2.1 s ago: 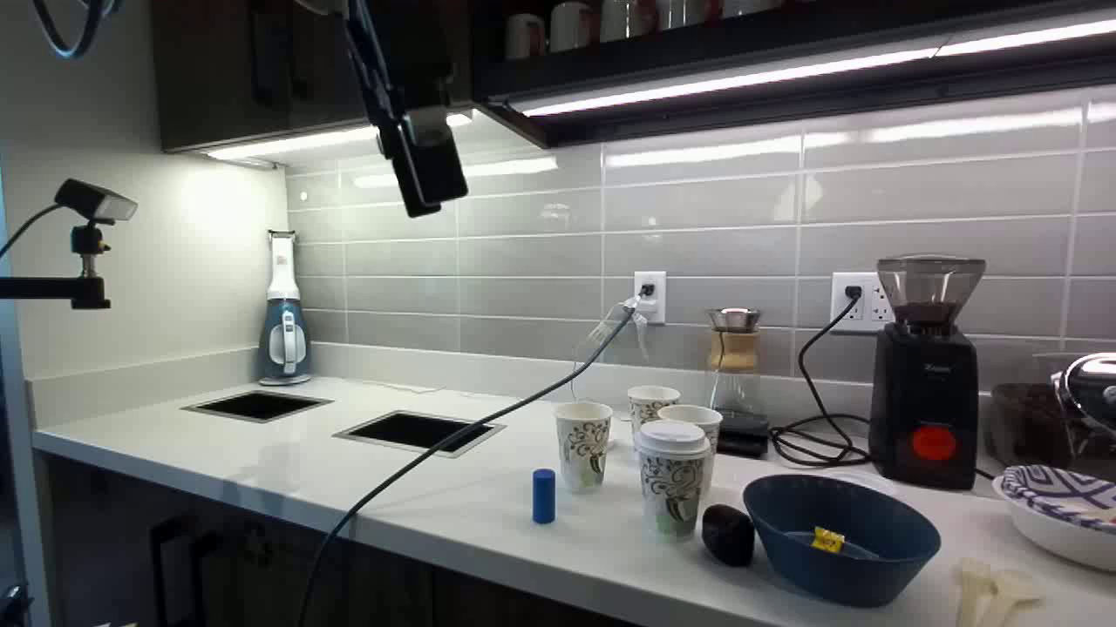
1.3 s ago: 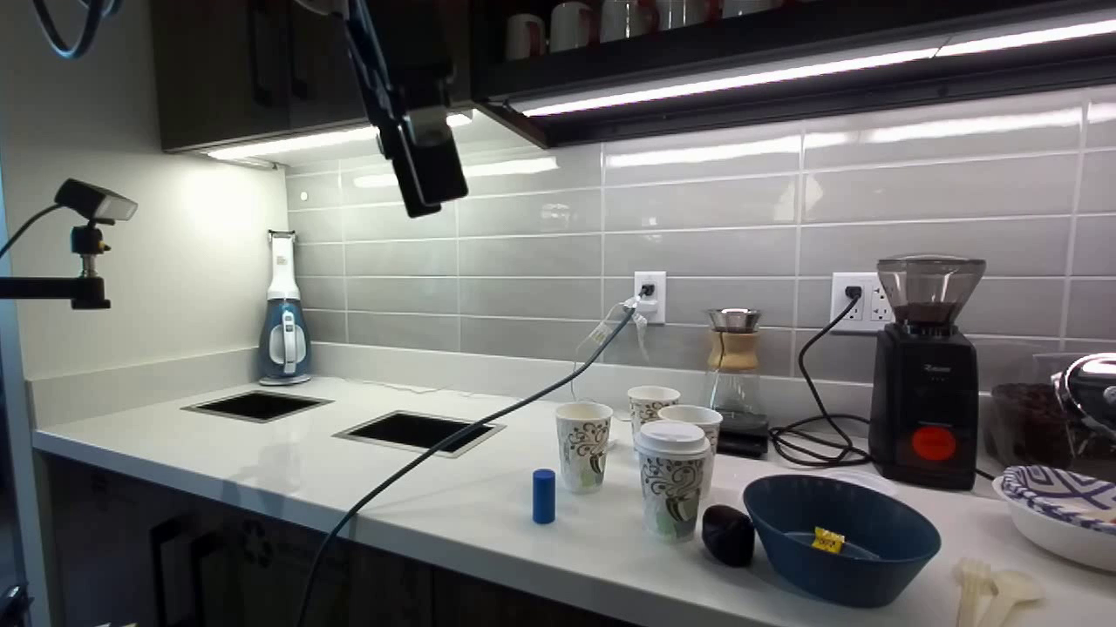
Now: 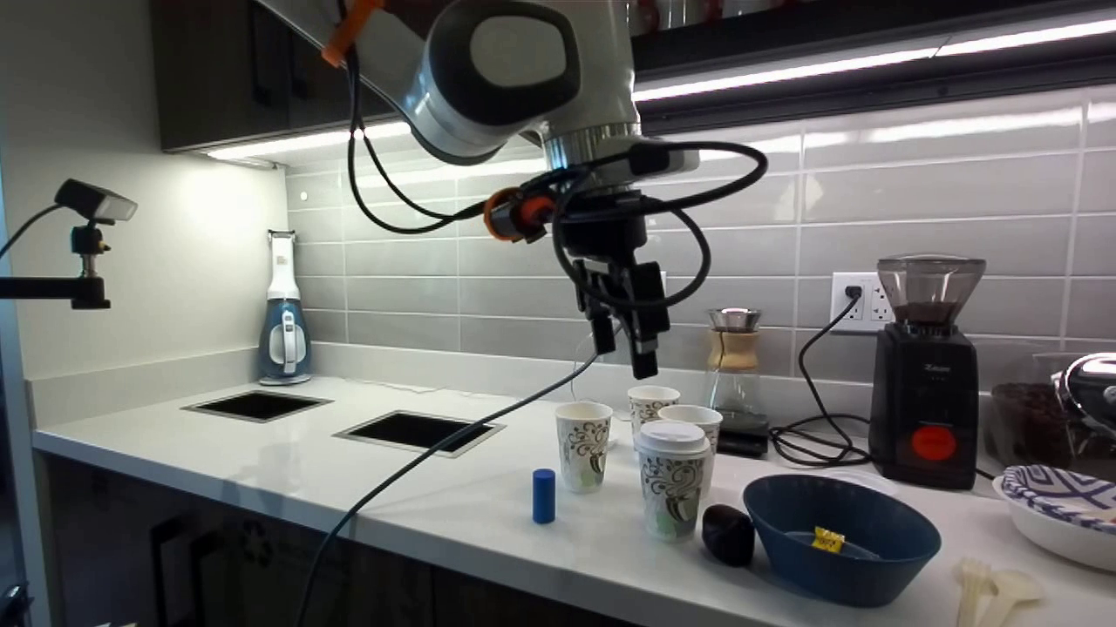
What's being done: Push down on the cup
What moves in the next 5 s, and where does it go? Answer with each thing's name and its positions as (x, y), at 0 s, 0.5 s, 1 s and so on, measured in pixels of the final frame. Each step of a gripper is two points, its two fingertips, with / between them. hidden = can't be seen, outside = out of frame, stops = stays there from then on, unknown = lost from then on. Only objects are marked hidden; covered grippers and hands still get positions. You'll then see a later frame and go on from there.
gripper: (646, 376)/(609, 354) (683, 390)/(643, 369) (685, 420)/(649, 396) (686, 420)/(650, 396) (687, 428)/(650, 405) (697, 438)/(659, 415) (688, 447)/(652, 423) stops

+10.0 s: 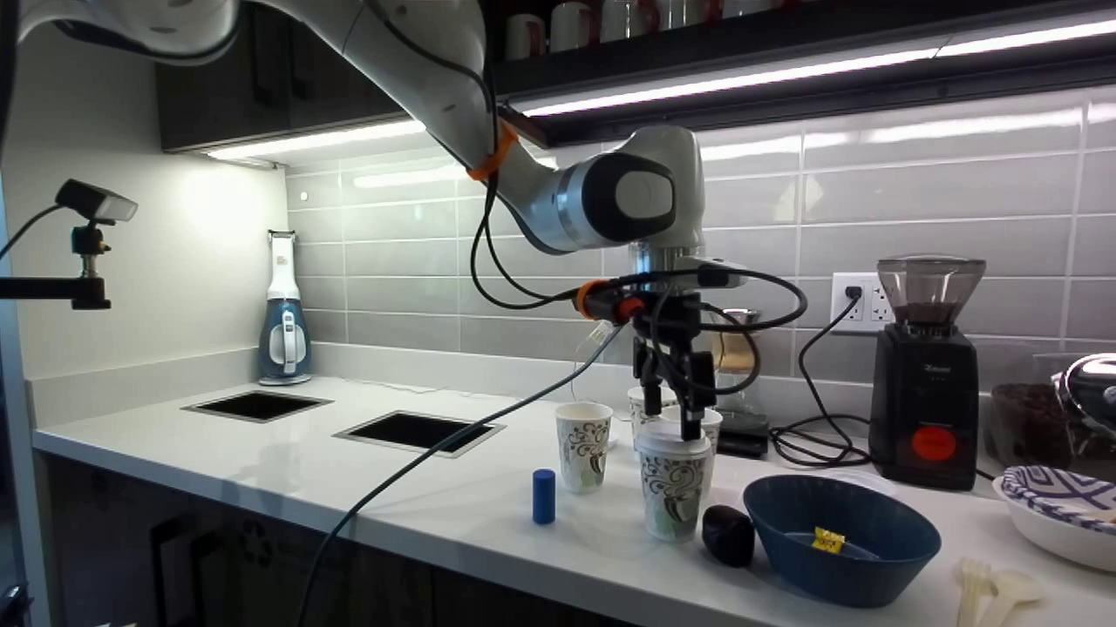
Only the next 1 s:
gripper: (690, 438)/(655, 416) (687, 417)/(653, 398) (681, 382)/(643, 367)

